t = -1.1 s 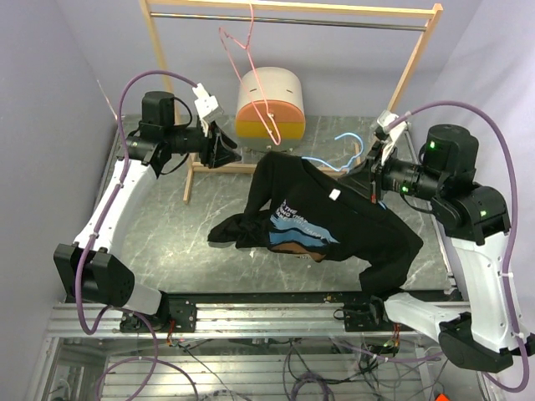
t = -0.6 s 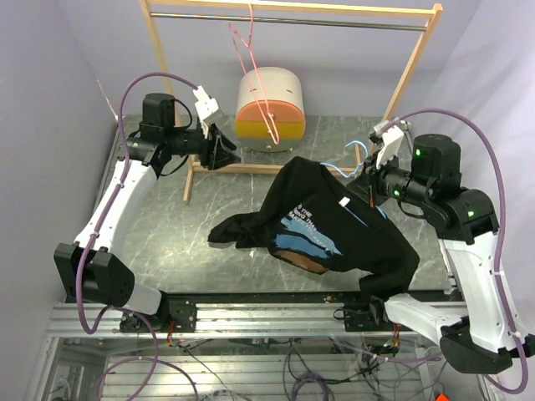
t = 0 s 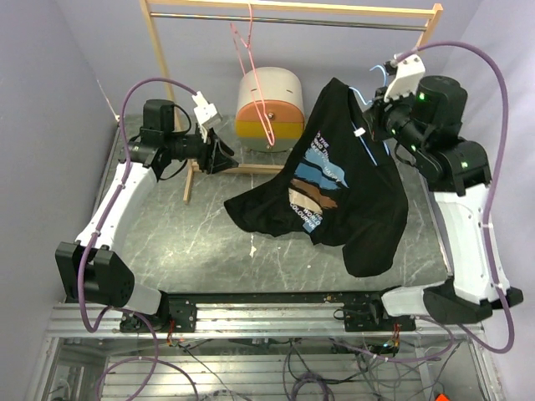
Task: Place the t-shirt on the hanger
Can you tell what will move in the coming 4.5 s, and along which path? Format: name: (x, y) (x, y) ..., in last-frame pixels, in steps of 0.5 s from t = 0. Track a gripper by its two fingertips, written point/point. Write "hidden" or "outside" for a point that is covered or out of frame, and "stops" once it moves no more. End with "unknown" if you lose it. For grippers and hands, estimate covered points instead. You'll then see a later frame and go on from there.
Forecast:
black printed t-shirt: (336, 189) (337, 170) (338, 150) (336, 146) (339, 142) (341, 135) (341, 141) stops
light blue hanger: (370, 114) (374, 89) (380, 67) (377, 60) (381, 55) (382, 48) (384, 58) (380, 60) (373, 58) (372, 58)
robot's left gripper: (233, 153)/(238, 164) (232, 155)/(237, 166) (230, 159)/(235, 169) (230, 162)/(234, 172) (230, 163)/(234, 173) (230, 163)/(234, 172) (229, 163)/(233, 172) (229, 164)/(233, 173) stops
robot's right gripper: (366, 113)/(367, 112) (373, 87)/(375, 86) (374, 64)/(375, 64) (371, 58)/(373, 58) (377, 51)/(379, 51) (375, 46)/(377, 45) (374, 54)/(376, 53) (373, 80)/(396, 79) (382, 90)/(420, 95) (396, 117)/(428, 137)

